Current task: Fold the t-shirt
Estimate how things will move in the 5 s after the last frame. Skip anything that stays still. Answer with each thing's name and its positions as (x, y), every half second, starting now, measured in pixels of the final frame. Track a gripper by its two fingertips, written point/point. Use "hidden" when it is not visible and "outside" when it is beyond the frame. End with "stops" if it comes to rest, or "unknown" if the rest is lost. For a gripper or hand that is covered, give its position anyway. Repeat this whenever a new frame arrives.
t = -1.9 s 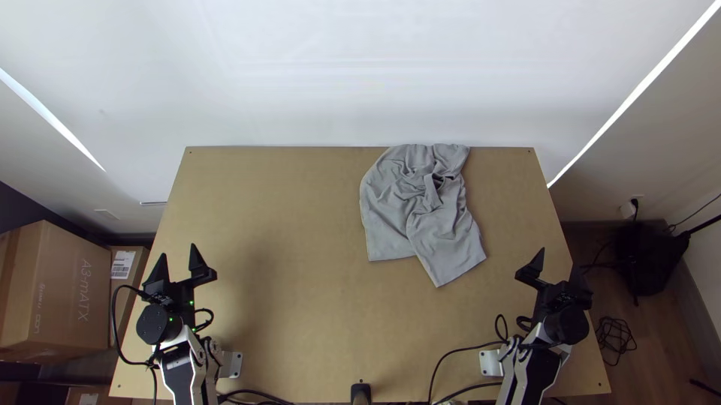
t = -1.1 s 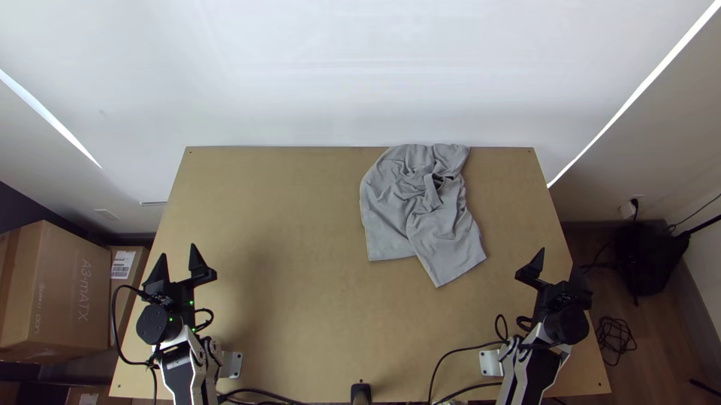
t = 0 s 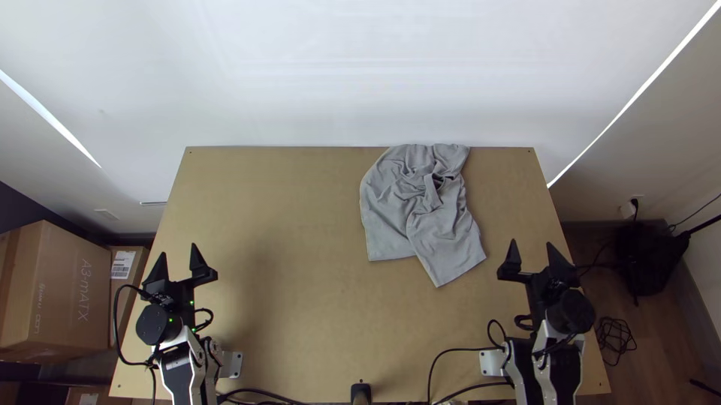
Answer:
robot's left gripper: (169, 251)/(203, 243) (159, 228)/(198, 223) (177, 200)/(216, 202) (215, 222)/(249, 218) (231, 215)/(263, 214) (234, 215)/(266, 214) (235, 214)/(266, 214) (235, 215)/(267, 215) (235, 215)/(267, 216) (235, 215)/(267, 216) (278, 226)/(305, 243)
robot's right gripper: (511, 237)/(549, 241) (508, 210)/(549, 208) (467, 189)/(508, 180) (420, 191)/(456, 181) (401, 206)/(433, 199) (400, 217)/(430, 212) (399, 223)/(428, 217) (401, 228)/(429, 223) (398, 226)/(426, 220) (398, 225)/(426, 218) (405, 213)/(433, 208)

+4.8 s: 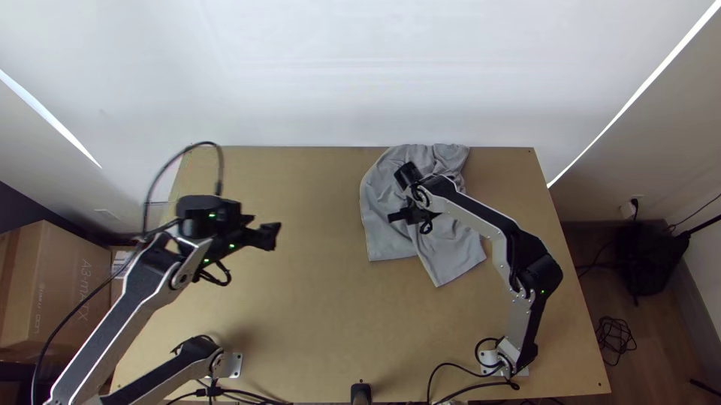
grey t-shirt: (420, 209) (420, 208) (419, 207) (420, 206) (421, 204) (428, 202) (422, 177) (397, 131) (383, 121) (371, 199) (363, 307)
robot's left gripper: (256, 219)/(286, 228) (305, 232)/(328, 253) (343, 241)/(361, 265) (364, 246)/(380, 271) (368, 250)/(383, 274) (362, 235)/(379, 258) (290, 167)/(320, 181) (221, 112)/(262, 122) (64, 35)/(135, 37) outside (126, 244)/(174, 249)
robot's right gripper: (399, 221)/(427, 215) (411, 205)/(441, 201) (429, 202)/(461, 200) (451, 201)/(483, 203) (463, 195)/(496, 198) (483, 192)/(516, 198) (534, 160)/(534, 160) (565, 66)/(603, 81) outside outside (571, 200)/(571, 200)

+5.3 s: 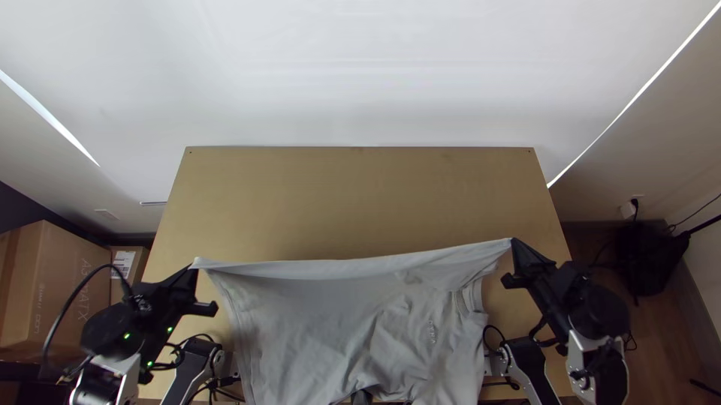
grey t-shirt: (358, 328) (365, 317) (372, 289) (370, 250) (366, 240) stops
robot's left gripper: (183, 260)/(222, 266) (228, 229)/(260, 235) (251, 198)/(279, 202) (253, 163)/(280, 164) (253, 136)/(279, 135) (205, 112)/(239, 107) (186, 168)/(223, 164) (185, 187)/(223, 184) (187, 190)/(224, 187) (192, 203)/(230, 205) (225, 279)/(250, 299)
robot's right gripper: (513, 236)/(513, 236) (487, 209)/(487, 209) (479, 179)/(479, 179) (462, 153)/(484, 162) (464, 134)/(488, 144) (501, 132)/(527, 151) (493, 227)/(519, 248) (467, 287)/(496, 302) (452, 291)/(481, 301) (445, 286)/(473, 296) (445, 287)/(473, 296)

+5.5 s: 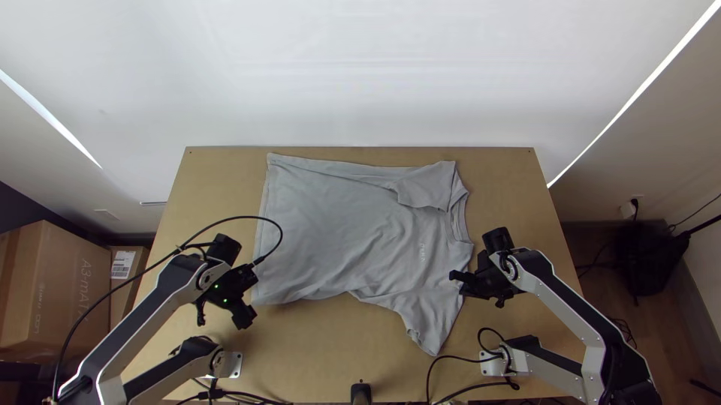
grey t-shirt: (366, 240) (366, 240) (367, 236) (365, 193) (362, 150) (361, 148) (362, 209) (362, 270) (363, 303) (364, 297) (364, 285)
robot's left gripper: (240, 298)/(256, 323) (247, 289)/(263, 313) (242, 273)/(261, 294) (230, 229)/(257, 246) (185, 136)/(226, 142) (112, 46)/(168, 48) outside (31, 166)/(100, 165) (195, 227)/(232, 232) (218, 211)/(250, 214) (230, 189)/(258, 190)
robot's right gripper: (445, 287)/(473, 296) (446, 287)/(474, 296) (459, 272)/(487, 283) (470, 238)/(499, 248) (498, 127)/(531, 136) (541, 18)/(582, 31) outside (641, 151)/(679, 157) (476, 218)/(506, 222) (456, 199)/(483, 206) (445, 179)/(470, 186)

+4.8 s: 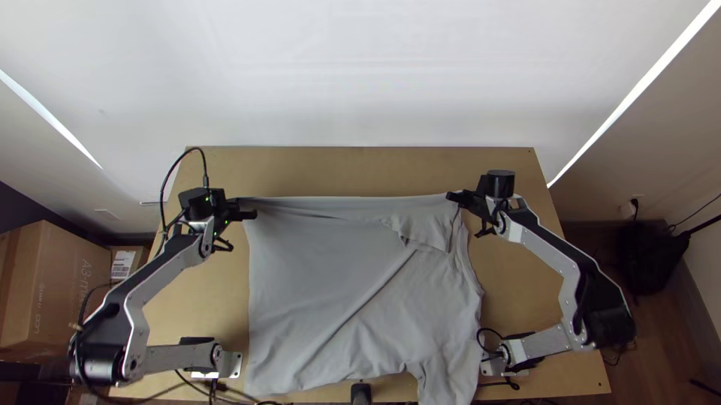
grey t-shirt: (364, 292) (363, 273) (363, 254) (363, 245) (365, 251) (366, 256) stops
robot's left gripper: (226, 200)/(256, 202) (234, 172)/(262, 173) (238, 164)/(264, 164) (233, 175)/(260, 174) (230, 196)/(258, 195) (239, 221)/(267, 220) (227, 221)/(256, 219) (200, 223)/(231, 218) (194, 222)/(227, 216) (196, 221)/(229, 216) (221, 277)/(247, 293)
robot's right gripper: (447, 189)/(473, 196) (443, 162)/(468, 169) (442, 149)/(466, 156) (448, 147)/(474, 154) (451, 171)/(477, 178) (450, 195)/(476, 202) (467, 196)/(494, 207) (473, 243)/(502, 257) (462, 274)/(491, 287) (454, 280)/(482, 292) (452, 280)/(480, 290)

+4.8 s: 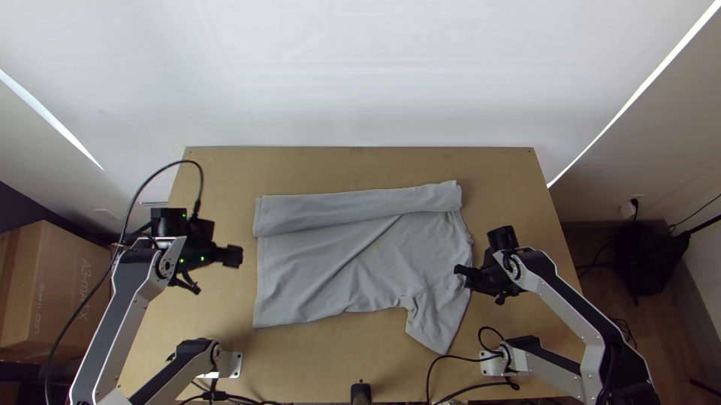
grey t-shirt: (366, 256) (366, 256) (366, 256) (367, 256) (369, 255) (372, 248) (371, 236) (366, 224) (364, 218) stops
robot's left gripper: (217, 246)/(248, 253) (227, 305)/(245, 330) (244, 315)/(259, 341) (255, 310)/(270, 336) (247, 299)/(263, 323) (239, 283)/(257, 304) (242, 249)/(263, 268) (244, 218)/(266, 233) (240, 202)/(263, 213) (242, 196)/(265, 204) (234, 203)/(254, 203)
robot's right gripper: (452, 280)/(480, 290) (452, 280)/(479, 290) (452, 279)/(479, 289) (454, 278)/(482, 288) (464, 272)/(492, 283) (466, 263)/(495, 270) (463, 230)/(493, 236) (452, 197)/(481, 202) (444, 176)/(471, 182) (444, 181)/(469, 188) (467, 153)/(487, 171)

